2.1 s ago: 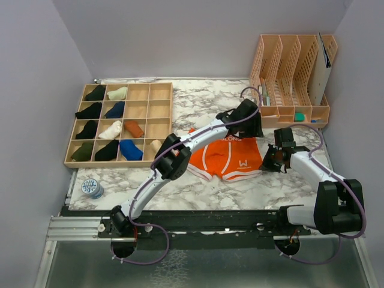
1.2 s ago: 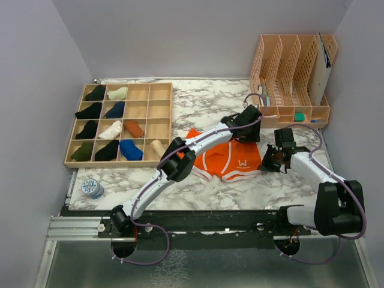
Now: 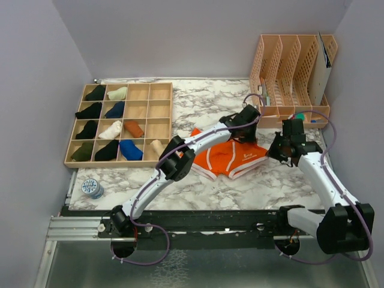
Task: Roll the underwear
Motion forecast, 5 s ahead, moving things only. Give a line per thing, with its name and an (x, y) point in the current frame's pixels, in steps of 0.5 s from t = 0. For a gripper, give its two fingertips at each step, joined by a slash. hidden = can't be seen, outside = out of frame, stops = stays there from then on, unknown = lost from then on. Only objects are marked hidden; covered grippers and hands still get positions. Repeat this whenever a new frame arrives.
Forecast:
orange underwear: (225, 153) (235, 155) (232, 155) (226, 155) (224, 154) (222, 155) (222, 154) (222, 154) (221, 155) (220, 156) (216, 160)
robot's left gripper: (254, 142)/(254, 142) (272, 135)/(272, 135) (256, 128)/(256, 128) (232, 125)/(232, 125) (220, 124)/(220, 124) (214, 124)/(218, 123) (198, 119)/(210, 116) (194, 155)/(208, 155) (196, 156)/(206, 158) (198, 164)/(200, 164) (191, 188)/(205, 185)
robot's right gripper: (268, 154)/(269, 155) (278, 155)/(279, 155) (257, 157)/(257, 157) (225, 154)/(226, 154) (213, 153)/(214, 153) (205, 151)/(207, 152) (209, 143)/(216, 145) (233, 170)/(241, 172) (235, 177)/(244, 180) (232, 172)/(242, 175) (234, 166)/(246, 169)

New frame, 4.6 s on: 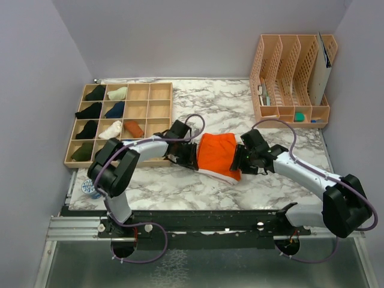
orange underwear: (218, 157) (216, 161) (214, 164) (214, 164) (214, 164) (212, 164) (211, 165) stops
robot's left gripper: (197, 169)/(198, 169) (190, 184)/(205, 180) (193, 177)/(205, 175) (196, 180)/(201, 180) (200, 174)/(201, 174) (194, 173)/(194, 173) (191, 179)/(192, 179) (191, 179)/(191, 179) (189, 177)/(197, 178) (189, 159)/(205, 159) (199, 146)/(207, 145)
robot's right gripper: (232, 169)/(243, 171) (233, 166)/(245, 169) (231, 169)/(243, 172) (231, 171)/(243, 174) (229, 171)/(241, 174) (230, 174)/(239, 176) (227, 171)/(227, 171) (215, 143)/(215, 143) (218, 139)/(219, 139) (222, 139)/(224, 139) (220, 169)/(220, 169)

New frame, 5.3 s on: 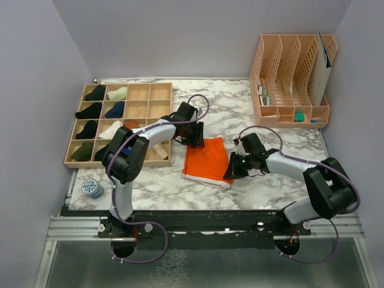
orange underwear: (208, 163) (208, 162) (208, 161) (210, 162) (212, 162) (214, 162) (216, 162) (216, 162) (217, 164) (218, 169) (218, 170)
robot's left gripper: (195, 145)/(203, 145) (194, 139)/(208, 140) (178, 164)/(194, 164) (178, 162)/(194, 162) (183, 169)/(199, 168) (163, 153)/(180, 146) (153, 154)/(169, 145) (152, 156)/(168, 146) (154, 157)/(170, 148) (173, 164)/(186, 158) (181, 172)/(193, 167)
robot's right gripper: (224, 178)/(225, 178) (224, 169)/(226, 169) (215, 175)/(217, 175) (224, 182)/(227, 182) (233, 170)/(236, 170) (200, 181)/(210, 178) (195, 183)/(203, 180) (198, 187)/(206, 183) (203, 184)/(203, 184) (207, 191)/(207, 191) (208, 195)/(208, 195)

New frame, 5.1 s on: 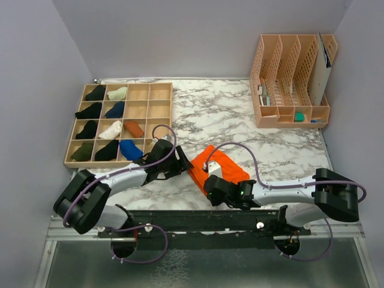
orange underwear: (218, 170) (218, 170) (217, 171) (209, 177) (209, 175) (215, 172) (214, 171) (208, 173) (203, 175) (207, 176) (210, 177)
robot's left gripper: (181, 172)/(193, 166) (187, 168)/(193, 165) (187, 167)/(188, 167) (184, 166)/(184, 166) (187, 158)/(187, 158) (195, 152)/(195, 152) (198, 151)/(198, 151) (176, 161)/(176, 161) (180, 158)/(180, 158) (194, 153)/(194, 153) (209, 152)/(209, 152)
robot's right gripper: (208, 195)/(208, 195) (208, 195)/(209, 195) (208, 196)/(208, 196) (198, 202)/(198, 202) (198, 193)/(198, 193) (207, 188)/(207, 188) (207, 182)/(207, 182) (188, 198)/(188, 198) (195, 193)/(195, 193) (204, 191)/(204, 191) (212, 191)/(212, 191)

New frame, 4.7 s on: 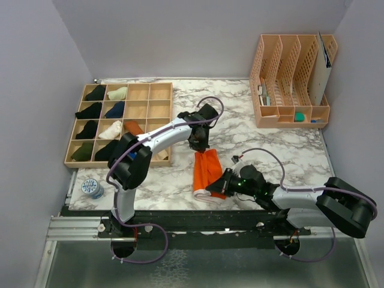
robot's left gripper: (202, 151)/(202, 151) (214, 153)/(214, 153) (217, 155)/(217, 155) (218, 154)/(218, 154) (218, 153)/(218, 153) (219, 152)/(219, 152) (218, 152)/(218, 152) (225, 154)/(225, 154) (224, 152)/(224, 152) (222, 151)/(222, 151) (223, 149)/(228, 150)
robot's right gripper: (207, 188)/(207, 188) (213, 192)/(213, 192) (214, 184)/(219, 187) (235, 170)/(239, 173) (226, 157)/(230, 160) (222, 153)/(226, 157) (222, 152)/(225, 155) (223, 154)/(223, 154) (224, 155)/(225, 156) (225, 154)/(228, 156) (235, 150)/(240, 153)

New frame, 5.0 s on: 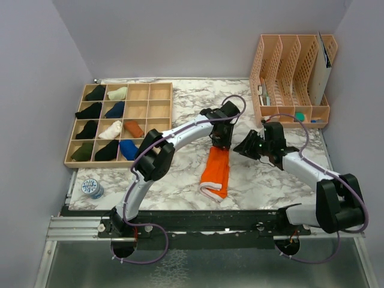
robot's left gripper: (223, 149)/(228, 150) (219, 144)/(234, 145) (192, 154)/(209, 154) (188, 158)/(205, 157) (189, 158)/(206, 157) (191, 160)/(207, 159) (191, 161)/(207, 160) (193, 162)/(209, 161) (196, 168)/(206, 167) (214, 176)/(219, 175) (218, 185)/(221, 185)
robot's right gripper: (234, 149)/(240, 152) (231, 165)/(236, 168) (218, 183)/(223, 185) (217, 183)/(221, 185) (216, 184)/(220, 186) (217, 182)/(217, 182) (223, 184)/(223, 184) (224, 189)/(227, 190) (229, 176)/(231, 177) (217, 155)/(217, 155) (216, 153)/(216, 153)

